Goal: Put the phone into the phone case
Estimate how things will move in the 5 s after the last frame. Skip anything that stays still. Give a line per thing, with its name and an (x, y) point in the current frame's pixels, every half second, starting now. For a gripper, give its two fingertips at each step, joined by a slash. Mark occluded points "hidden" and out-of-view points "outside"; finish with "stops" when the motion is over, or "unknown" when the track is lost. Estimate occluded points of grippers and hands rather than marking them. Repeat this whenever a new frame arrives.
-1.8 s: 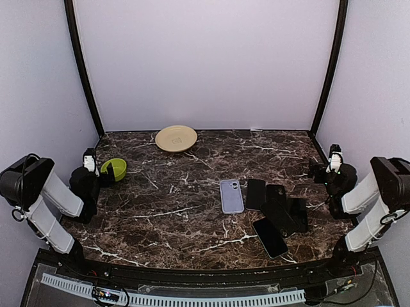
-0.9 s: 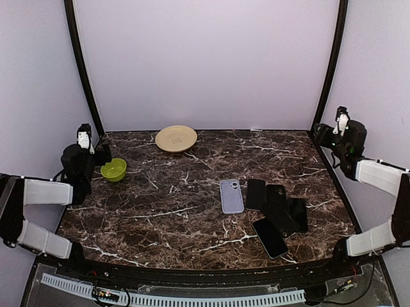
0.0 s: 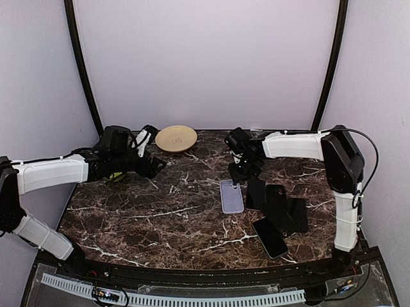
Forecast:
lavender phone case: (231, 196) (227, 204) (222, 212) (219, 217) stops
black smartphone: (256, 194) (256, 194) (256, 194) (256, 194) (256, 194) (256, 194) (255, 195) (245, 199) (245, 200) (241, 197) (228, 192)
robot's right gripper: (234, 179)/(246, 176) (233, 187)/(235, 186) (225, 194)/(225, 194) (222, 203)/(223, 203) (232, 184)/(251, 179) (244, 189)/(266, 186) (244, 192)/(264, 189) (230, 196)/(251, 190) (234, 200)/(256, 193) (234, 200)/(251, 195) (216, 187)/(234, 181)

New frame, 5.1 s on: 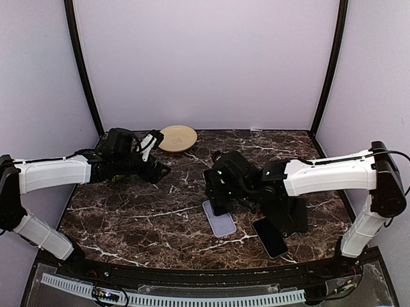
black smartphone: (218, 196) (218, 212) (219, 215) (220, 218) (221, 219) (222, 220) (222, 220) (222, 220) (222, 220) (222, 220) (218, 212)
robot's right gripper: (208, 192)/(227, 185) (208, 209)/(227, 202) (209, 214)/(228, 206) (209, 218)/(227, 210) (210, 220)/(228, 213) (208, 217)/(230, 208) (211, 222)/(215, 221) (206, 222)/(228, 211) (211, 225)/(236, 217) (212, 229)/(234, 221) (211, 225)/(231, 218)

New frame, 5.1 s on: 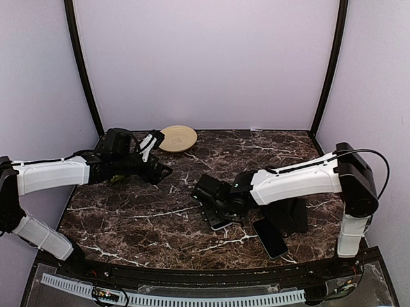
lavender phone case: (216, 209) (196, 163) (186, 155) (184, 155) (184, 157) (184, 172) (185, 183) (184, 186) (185, 186) (186, 182) (189, 179)
black smartphone: (216, 209) (196, 163) (186, 155) (184, 155) (184, 157) (184, 173) (185, 183) (184, 186) (185, 186) (186, 183) (189, 179)
robot's left gripper: (159, 160)/(172, 171) (164, 152)/(170, 162) (167, 144)/(171, 150) (174, 149)/(175, 150) (174, 150)/(175, 152) (173, 160)/(174, 163) (177, 172)/(177, 176) (177, 174)/(177, 177) (178, 170)/(178, 172) (177, 166)/(177, 168) (178, 163)/(177, 171)
robot's right gripper: (206, 216)/(226, 207) (184, 167)/(208, 158) (177, 169)/(200, 158) (174, 171)/(197, 159) (169, 173)/(197, 157) (193, 166)/(208, 146) (193, 172)/(197, 159) (191, 174)/(192, 172) (191, 174)/(192, 172) (190, 181)/(192, 175) (193, 180)/(193, 178)

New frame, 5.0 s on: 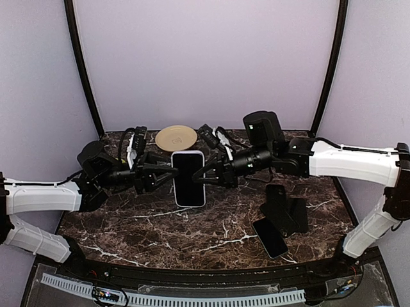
lavender phone case: (189, 179) (199, 168) (210, 165) (221, 187) (224, 190) stops
black smartphone: (189, 179) (199, 168) (210, 165) (221, 187) (224, 190) stops
robot's left gripper: (179, 164)/(178, 172) (182, 173)/(182, 176) (177, 153)/(185, 163) (173, 154)/(183, 163) stops
robot's right gripper: (193, 179)/(194, 177) (197, 168)/(197, 166) (215, 162)/(216, 161) (223, 185)/(225, 185) (224, 183)/(228, 183) (231, 188)/(239, 187) (236, 194)/(243, 192) (233, 200)/(240, 198) (235, 197)/(256, 188) (260, 213)/(270, 209) (264, 212)/(264, 212)

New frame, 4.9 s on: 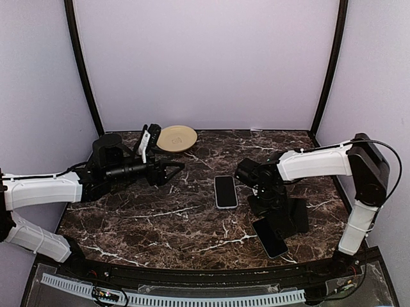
black phone case: (279, 219) (277, 211) (249, 190) (227, 194) (218, 178) (216, 178) (211, 174) (193, 149) (182, 137) (184, 134) (187, 137)
robot's left gripper: (174, 156)/(184, 166) (175, 157)/(184, 167) (171, 152)/(183, 158) (173, 158)/(183, 163) (191, 172)/(194, 179) (196, 184)/(196, 185) (194, 179)/(195, 180) (174, 157)/(175, 158) (165, 149)/(167, 151) (167, 148)/(168, 150) (167, 150)/(174, 158)
robot's right gripper: (263, 212)/(264, 212) (260, 202)/(260, 202) (231, 186)/(231, 186) (204, 191)/(204, 191) (205, 200)/(205, 200) (202, 199)/(202, 199) (205, 205)/(200, 186) (200, 162)/(224, 139) (195, 148)/(215, 146) (188, 134)/(195, 134) (196, 133)/(196, 133)

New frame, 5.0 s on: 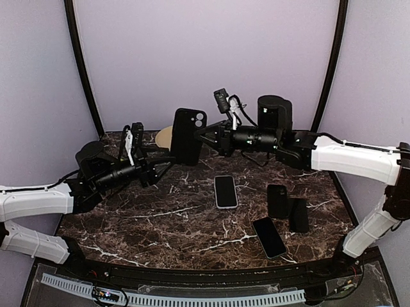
black phone case: (188, 137) (197, 172) (202, 205) (208, 230) (210, 234) stops
silver-edged black smartphone: (270, 237) (270, 237) (270, 237) (270, 237) (270, 237) (270, 237) (270, 237) (268, 235) (245, 226) (209, 219) (208, 226)
robot's left gripper: (169, 151)/(175, 160) (175, 152)/(180, 164) (172, 149)/(178, 160) (172, 151)/(179, 162) (172, 152)/(179, 163) (173, 152)/(180, 164) (175, 155)/(181, 166) (175, 155)/(181, 167) (168, 147)/(179, 155) (157, 148)/(173, 155) (155, 149)/(172, 156)
robot's right gripper: (195, 135)/(196, 135) (204, 167)/(204, 166) (207, 200)/(208, 200) (213, 225)/(214, 225) (214, 226)/(221, 226) (229, 212)/(253, 206) (257, 237)/(282, 229) (260, 237)/(278, 232) (237, 214)/(257, 208) (196, 218)/(217, 212) (195, 225)/(216, 219)

